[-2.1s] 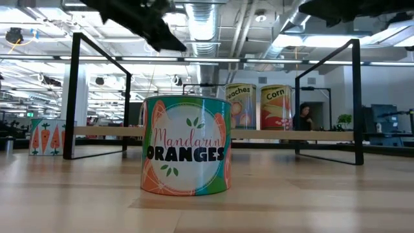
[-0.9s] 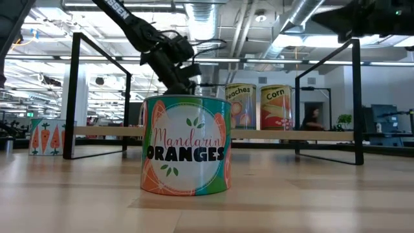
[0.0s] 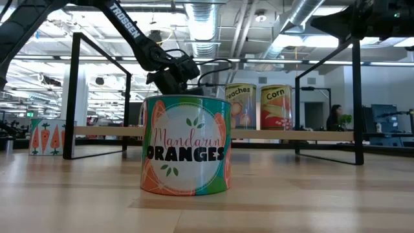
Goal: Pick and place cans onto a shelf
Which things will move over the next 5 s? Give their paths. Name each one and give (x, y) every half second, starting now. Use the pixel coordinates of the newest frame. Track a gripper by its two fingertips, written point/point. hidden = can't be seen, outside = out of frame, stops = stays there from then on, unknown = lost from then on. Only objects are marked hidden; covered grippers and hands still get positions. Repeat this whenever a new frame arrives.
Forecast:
green peas can: hidden hidden (198, 66) (186, 57) (168, 78) (158, 101) (157, 112) hidden hidden hidden hidden
robot's left gripper: (204, 132)/(201, 135) (201, 128)/(201, 128) (199, 67)/(199, 67) (186, 42)/(186, 42) (167, 71)/(167, 71) (164, 91)/(164, 91) (165, 99)/(165, 99) (165, 101)/(165, 101) (161, 103)/(161, 102) (158, 101)/(157, 101) (173, 64)/(173, 63)
robot's right gripper: (312, 21)/(312, 22) (312, 23)/(312, 24) (319, 32)/(319, 32) (322, 28)/(322, 28) stops

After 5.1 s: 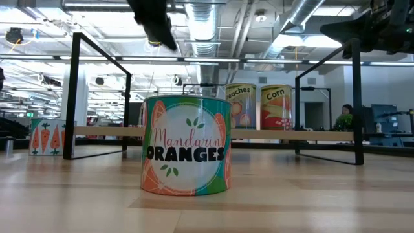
mandarin oranges can: (186, 145) (186, 145) (186, 145) (186, 145) (186, 145) (186, 145) (186, 145) (189, 138) (196, 122) (187, 114) (168, 112)
robot's left gripper: (175, 48)/(174, 47) outside outside outside outside outside (170, 24)/(149, 17) (174, 86)/(153, 89) (176, 123)/(165, 127) (191, 27)/(190, 27) (175, 78)/(175, 78)
robot's right gripper: (323, 27)/(322, 27) (325, 23)/(325, 24) (327, 19)/(327, 19) (329, 17)/(329, 17) outside outside outside outside stops

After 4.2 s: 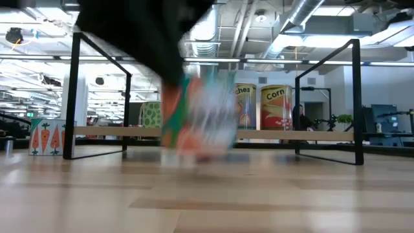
mandarin oranges can: (199, 115) (179, 113) (160, 111) (152, 111) (150, 113) stops
robot's left gripper: (182, 84)/(180, 84) (184, 61)/(184, 61) (159, 98)/(159, 98) (155, 102)/(155, 102) (155, 102)/(155, 103) (160, 85)/(161, 86) (151, 0)/(151, 0) (97, 5)/(97, 5) (85, 23)/(85, 23) stops

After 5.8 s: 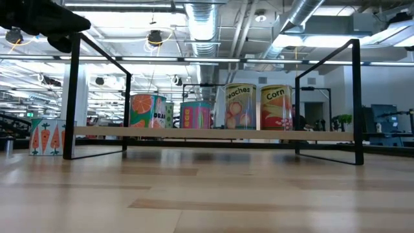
peaches can: hidden (402, 47) (256, 61) (245, 96) (244, 99) (245, 100) stops
robot's left gripper: (87, 25)/(87, 25) (87, 25)/(87, 25) (87, 27)/(87, 27) (87, 28)/(87, 28) (87, 30)/(87, 30) (87, 30)/(87, 30) (86, 32)/(86, 32) (77, 40)/(77, 40) (49, 33)/(49, 33) outside outside
robot's right gripper: outside outside (280, 20)/(280, 20) (258, 70)/(258, 70) (256, 73)/(256, 73) (257, 74)/(256, 74) (258, 67)/(255, 67) outside outside outside outside

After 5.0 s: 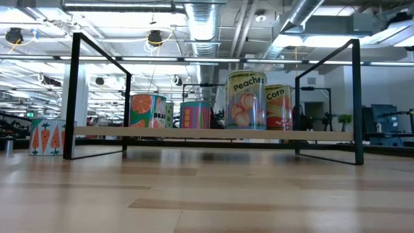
corn can: hidden hidden hidden (177, 67) (237, 85) (232, 120) stops
robot's left gripper: outside outside outside (142, 8)/(142, 8) (205, 34)/(205, 34) (208, 73)/(208, 73) (215, 29)/(205, 30) outside outside outside outside

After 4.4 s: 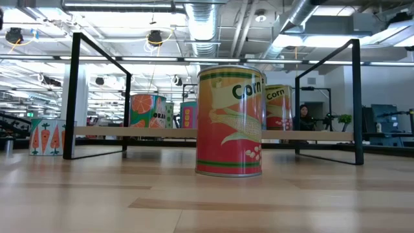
corn can: (230, 121) (230, 121) (230, 121) (230, 121) (228, 121) (228, 122) (245, 122) (338, 61) (322, 81) (308, 86) (297, 84)
robot's right gripper: outside outside (274, 37)/(255, 44) (256, 69)/(243, 68) (252, 77)/(240, 76) (255, 82)/(244, 83) (259, 74)/(258, 74) outside (318, 22)/(317, 22) (318, 50)/(317, 50) (301, 52)/(301, 52)

